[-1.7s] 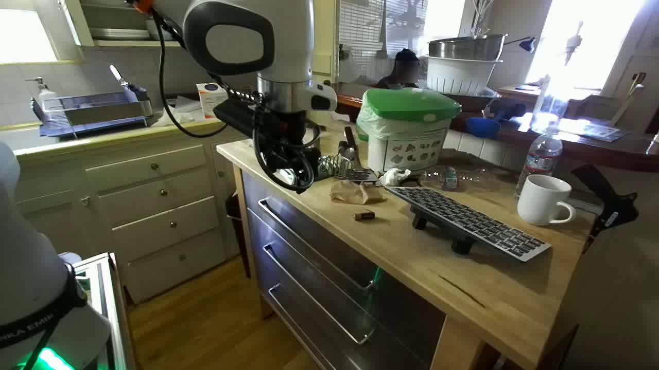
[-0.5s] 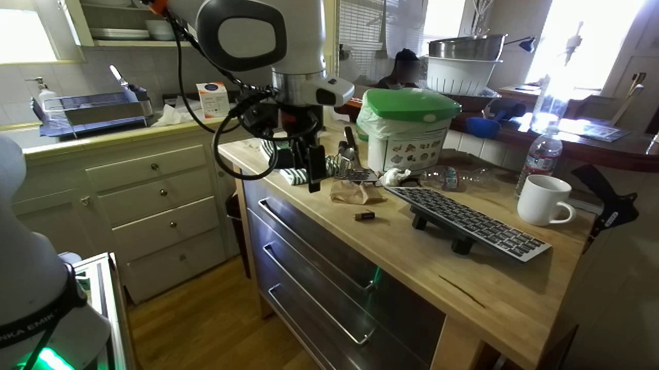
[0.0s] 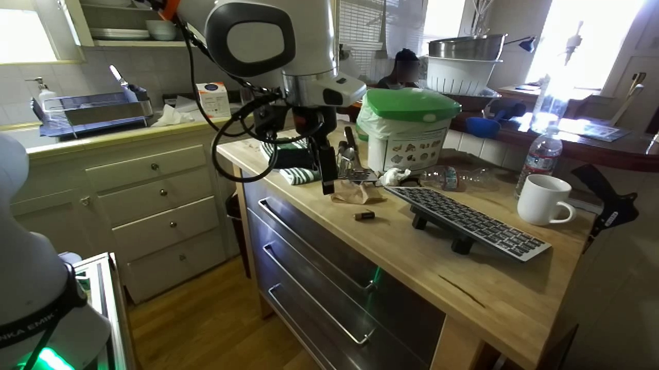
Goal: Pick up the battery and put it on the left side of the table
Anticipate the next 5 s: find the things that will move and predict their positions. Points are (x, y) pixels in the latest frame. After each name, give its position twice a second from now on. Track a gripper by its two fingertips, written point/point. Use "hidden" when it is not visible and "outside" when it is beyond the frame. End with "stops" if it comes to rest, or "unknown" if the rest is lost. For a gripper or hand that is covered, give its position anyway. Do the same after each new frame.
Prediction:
small brown-black battery: (364, 216) (364, 216) (364, 216) (364, 216) (365, 216) (356, 209) (318, 173) (268, 119) (270, 107) (288, 103) (307, 102)
gripper: (330, 193)/(319, 171) (346, 197)/(335, 175) (358, 214)/(348, 195) (362, 222)/(354, 208) (363, 220)/(357, 211) (364, 220)/(361, 216) (314, 175)/(311, 172) (264, 118)/(260, 116) (265, 115)/(260, 113) (289, 102)/(285, 102) (313, 105)/(309, 106)

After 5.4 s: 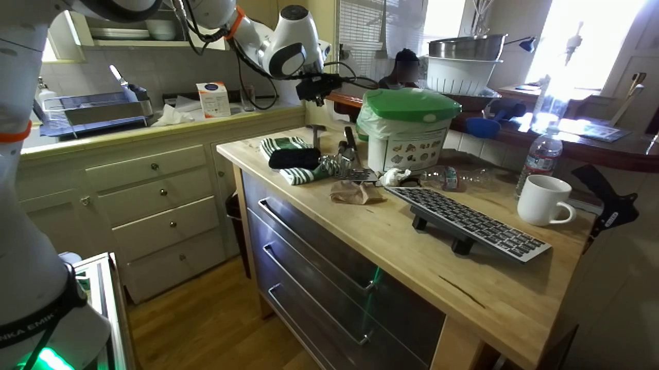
small brown-black battery: (319, 103) (323, 96) (328, 93) (331, 95) (328, 109) (328, 118) (328, 124) (327, 130) (326, 134) stops
gripper: (322, 103)/(318, 105) (323, 100)/(319, 101) (338, 82)/(334, 84) (333, 97)/(329, 97) (331, 109)/(327, 110) (332, 119)/(328, 120) (331, 124)/(328, 124) (330, 130)/(326, 130) (328, 137)/(324, 138) (330, 138)/(321, 140) (335, 121)/(315, 125)

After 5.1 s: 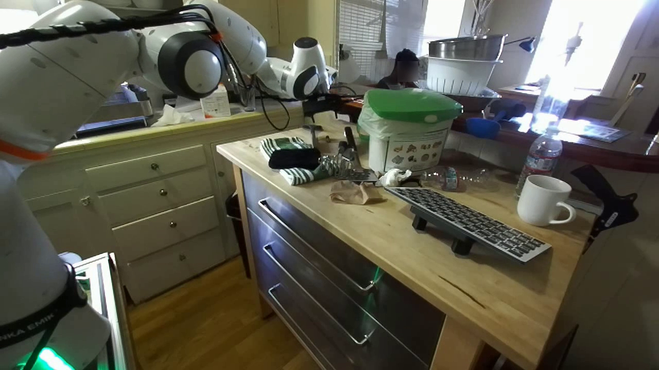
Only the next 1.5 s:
white compost bin with green lid: (409, 132) (399, 125) (393, 125) (384, 126)
gripper: (336, 117)/(315, 121) (332, 93)/(309, 97) (313, 69)/(285, 68) (315, 58)/(287, 57)

